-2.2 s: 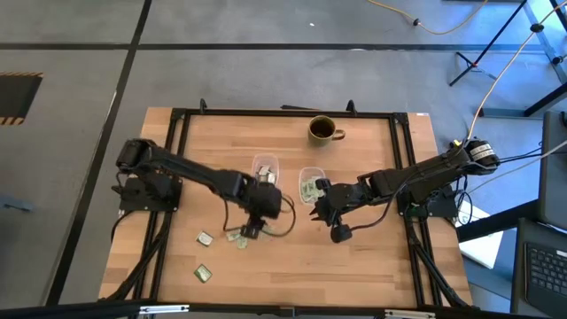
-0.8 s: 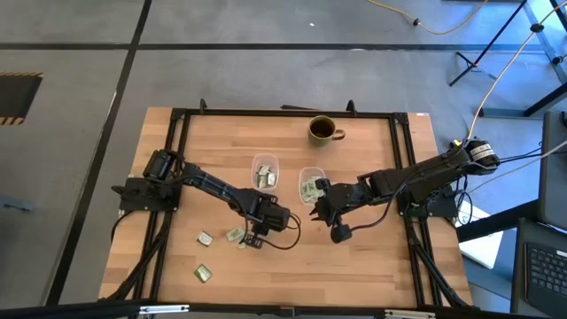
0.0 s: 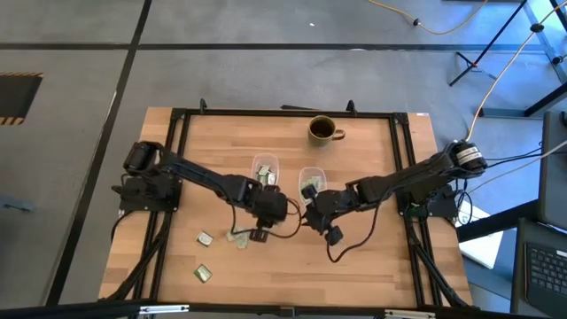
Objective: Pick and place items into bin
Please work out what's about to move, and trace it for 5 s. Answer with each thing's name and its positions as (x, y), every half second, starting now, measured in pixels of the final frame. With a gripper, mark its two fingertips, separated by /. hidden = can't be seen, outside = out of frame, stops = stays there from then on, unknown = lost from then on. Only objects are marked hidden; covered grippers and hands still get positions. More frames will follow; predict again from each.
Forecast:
robot's left gripper: (277, 220)/(276, 223) (285, 223)/(284, 226) (288, 223)/(288, 226) (292, 224)/(291, 227) (293, 222)/(293, 224) (293, 223)/(293, 226) (293, 223)/(293, 226) (290, 222)/(289, 226) (261, 215)/(260, 222) (256, 224)/(255, 230) (256, 225)/(255, 232)
robot's right gripper: (303, 225)/(300, 221) (298, 221)/(296, 218) (295, 223)/(294, 220) (295, 224)/(293, 221) (297, 231)/(295, 228) (297, 228)/(295, 224) (296, 226)/(296, 225) (297, 220)/(296, 220) (306, 203)/(306, 203) (312, 191)/(312, 191) (315, 187)/(315, 186)

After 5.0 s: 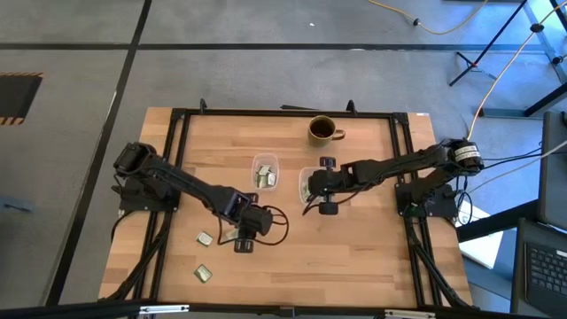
light green tea packet: (235, 234) (235, 234) (235, 234) hidden hidden hidden hidden (267, 230) (272, 230) (278, 230) (285, 230)
robot's left gripper: (256, 225)/(255, 232) (256, 223)/(256, 230) (247, 223)/(246, 229) (238, 228)/(238, 234) (235, 231)/(235, 237) (234, 233)/(235, 236) (235, 227)/(235, 230) (269, 227)/(269, 229) (284, 230)/(283, 232) (285, 230)/(285, 232) (289, 228)/(288, 230)
robot's right gripper: (315, 187)/(315, 186) (309, 188)/(309, 183) (318, 186)/(318, 182) (317, 185)/(318, 181) (317, 185)/(317, 181) (317, 185)/(317, 181) (312, 188)/(312, 183) (300, 212)/(298, 208) (294, 223)/(291, 218) (294, 227)/(291, 222) (296, 230)/(289, 219)

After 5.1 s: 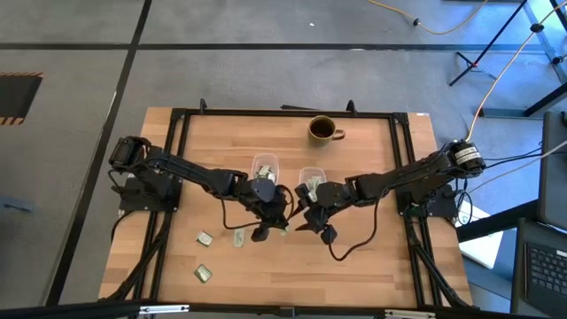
light green tea packet: (286, 229) (288, 229) (289, 229) (289, 228) (289, 228) (290, 225) (297, 213) (300, 206) hidden hidden hidden
robot's left gripper: (289, 227)/(288, 229) (291, 226)/(290, 228) (292, 226)/(291, 228) (291, 226)/(290, 228) (292, 226)/(291, 228) (291, 226)/(291, 228) (286, 224)/(283, 231) (264, 230)/(262, 238) stops
robot's right gripper: (296, 230)/(289, 219) (295, 229)/(290, 221) (296, 229)/(291, 221) (297, 233)/(292, 224) (294, 232)/(291, 226) (293, 229)/(292, 229) (293, 229)/(293, 229) (299, 195)/(299, 195) (310, 186)/(310, 186) (313, 194)/(313, 193) (312, 197)/(312, 188)

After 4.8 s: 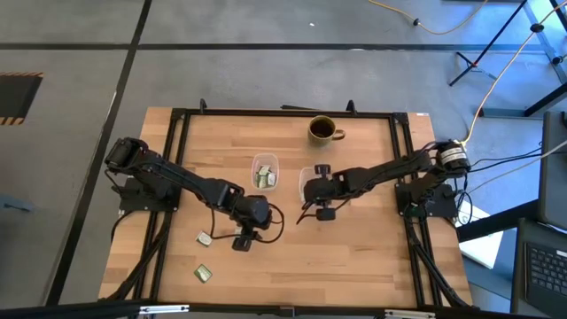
light green tea packet: (238, 237) (238, 237) hidden hidden hidden hidden hidden hidden hidden (286, 226) (287, 225)
robot's left gripper: (264, 230)/(262, 238) (260, 229)/(258, 237) (247, 230)/(246, 238) (241, 235)/(241, 244) (239, 235)/(238, 243) (238, 237)/(238, 241) (238, 235)/(237, 238) (242, 231)/(242, 234) (275, 227)/(275, 230) (285, 225)/(285, 228) (288, 223)/(288, 225)
robot's right gripper: (313, 196)/(312, 190) (312, 197)/(312, 188) (312, 192)/(313, 183) (312, 192)/(312, 183) (312, 192)/(312, 183) (312, 192)/(312, 183) (312, 192)/(313, 183) (309, 201)/(308, 191) (295, 220)/(290, 210) (292, 228)/(287, 219) (290, 228)/(286, 219)

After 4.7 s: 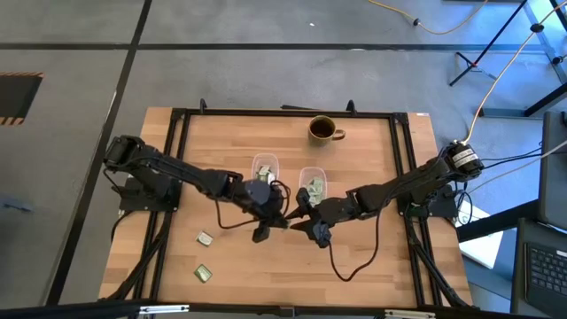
robot's left gripper: (287, 224)/(287, 227) (288, 223)/(288, 226) (288, 223)/(287, 225) (281, 224)/(279, 230) (251, 218)/(251, 223) (250, 220)/(250, 225) (250, 220)/(250, 225) (250, 220)/(250, 225) (250, 220)/(250, 225) (246, 221)/(246, 227) (221, 233)/(221, 238)
robot's right gripper: (290, 228)/(286, 219) (289, 226)/(286, 221) (289, 224)/(289, 223) (292, 220)/(292, 220) (305, 189)/(305, 189) (311, 193)/(311, 193) (315, 193)/(315, 193) (314, 193)/(314, 191) (314, 186)/(314, 181) (315, 186)/(315, 180) (315, 182)/(316, 176)

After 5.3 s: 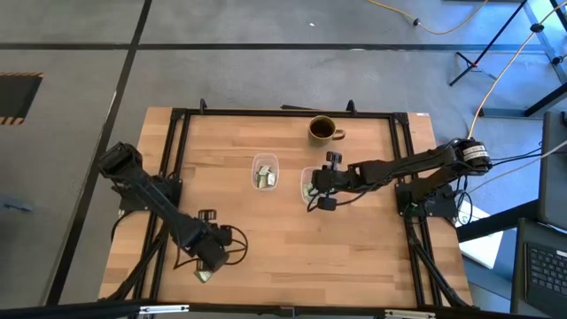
robot's left gripper: (216, 237)/(215, 245) (209, 235)/(208, 245) (200, 228)/(201, 236) (204, 236)/(204, 244) (204, 240)/(204, 244) (210, 239)/(210, 241) (248, 194)/(249, 196) (270, 174)/(271, 176) (269, 176)/(269, 178) (264, 171)/(265, 177) (244, 221)/(242, 229)

